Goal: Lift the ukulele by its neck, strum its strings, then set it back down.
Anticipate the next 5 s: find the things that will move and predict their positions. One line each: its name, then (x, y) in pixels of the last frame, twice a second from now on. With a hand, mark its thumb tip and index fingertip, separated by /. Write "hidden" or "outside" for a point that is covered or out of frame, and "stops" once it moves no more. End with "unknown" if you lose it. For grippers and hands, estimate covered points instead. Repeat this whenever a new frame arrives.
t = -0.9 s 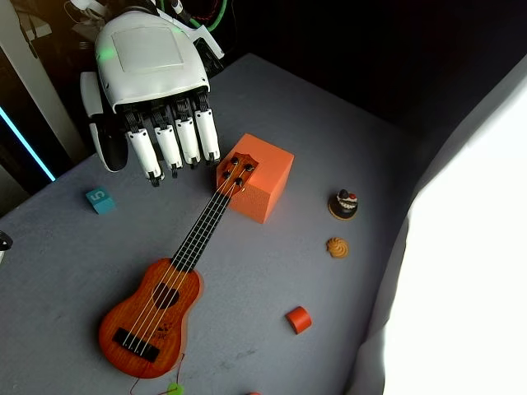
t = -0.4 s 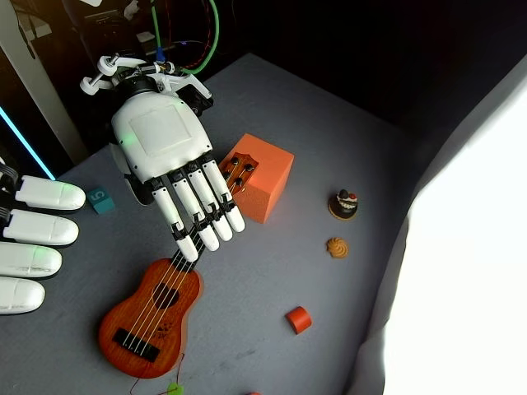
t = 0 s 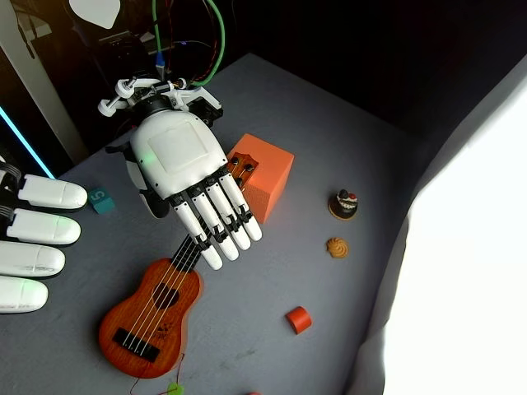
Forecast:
small wooden ukulele: (172, 281) (172, 281) (172, 281) (171, 281) (170, 281) (160, 274) (149, 267) (154, 251) (154, 237) (147, 232) (144, 231)
green pick on red string: (175, 390) (175, 390) (175, 390) (175, 390) (175, 390) (175, 390) (175, 389) (162, 382) (143, 368) (124, 354) hidden
left robot hand: (0, 140)/(86, 197) (0, 140)/(86, 196) (0, 142)/(86, 198) (0, 142)/(87, 199) (0, 142)/(87, 199) (0, 142)/(87, 199) (0, 142)/(87, 198) (0, 213)/(75, 269) (0, 245)/(73, 299) (20, 224)/(100, 274) (70, 209)/(149, 255)
right robot hand: (161, 216)/(217, 267) (171, 228)/(226, 281) (190, 235)/(245, 281) (190, 235)/(244, 283) (189, 235)/(243, 285) (188, 230)/(219, 270) (186, 224)/(196, 254) (195, 201)/(203, 230) (198, 183)/(205, 212) (193, 175)/(200, 207) (189, 175)/(195, 207)

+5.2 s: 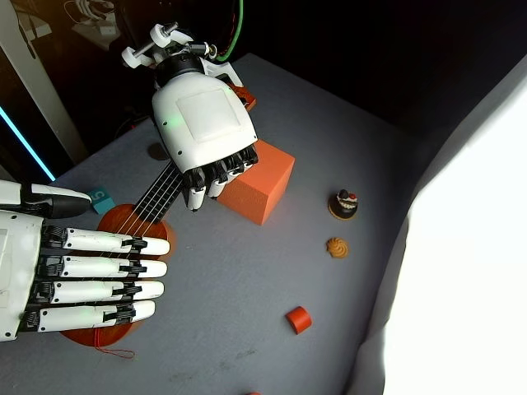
small wooden ukulele: (142, 231) (140, 231) (137, 230) (132, 233) (125, 243) (115, 253) (99, 267) (95, 277) (100, 285) (102, 294) (99, 307)
green pick on red string: hidden hidden hidden (124, 351) hidden hidden (97, 379) (86, 391) (89, 390) (90, 391) hidden
left robot hand: (90, 203)/(169, 247) (78, 193)/(156, 240) (66, 183)/(143, 233) (48, 194)/(122, 247) (21, 237)/(87, 292) (0, 264)/(59, 321) (0, 232)/(66, 289) (0, 213)/(79, 271) (0, 212)/(79, 270) (0, 212)/(80, 270) (0, 208)/(80, 266)
right robot hand: (187, 175)/(194, 207) (186, 175)/(193, 207) (186, 175)/(192, 207) (182, 178)/(189, 210) (174, 183)/(181, 217) (164, 190)/(171, 224) (147, 204)/(153, 236) (139, 219)/(145, 249) (144, 231)/(149, 260) (147, 244)/(153, 274) (136, 245)/(172, 290)

